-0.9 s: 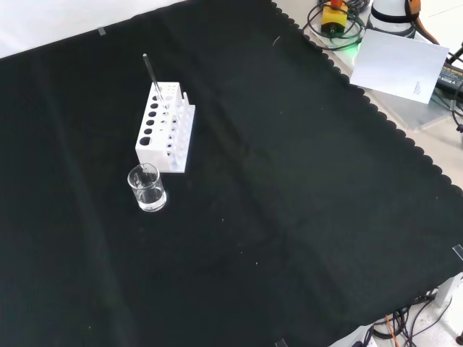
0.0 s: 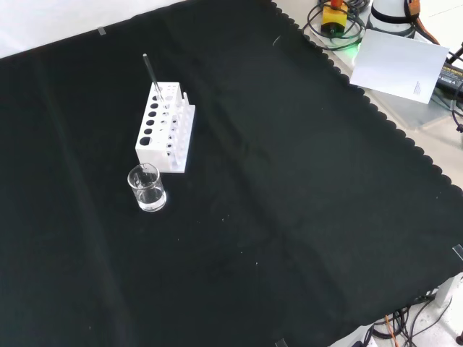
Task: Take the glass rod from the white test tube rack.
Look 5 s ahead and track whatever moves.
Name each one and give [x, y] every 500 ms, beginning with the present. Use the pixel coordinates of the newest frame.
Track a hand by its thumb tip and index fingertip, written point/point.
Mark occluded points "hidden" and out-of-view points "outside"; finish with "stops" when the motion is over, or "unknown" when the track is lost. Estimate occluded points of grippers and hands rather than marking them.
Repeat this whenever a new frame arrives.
white five-fingered robot hand: outside outside outside outside outside outside [116, 26]/[156, 27] [129, 40]/[159, 39] [130, 52]/[159, 50] [131, 63]/[157, 61] [132, 72]/[156, 71]

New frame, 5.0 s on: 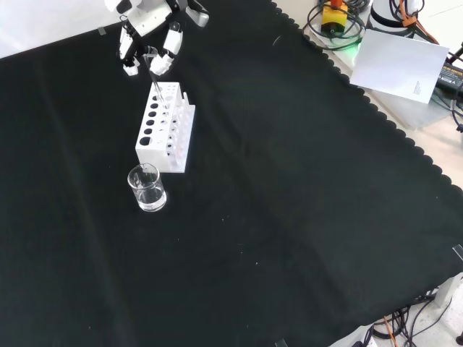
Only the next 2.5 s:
clear glass rod: [159, 89] [159, 89] [157, 85] [156, 70] [155, 56] [153, 41]
white five-fingered robot hand: [132, 72]/[156, 71] [143, 70]/[155, 70] [142, 67]/[153, 66] [146, 45]/[157, 47] [150, 24]/[161, 28] [154, 3]/[165, 9]

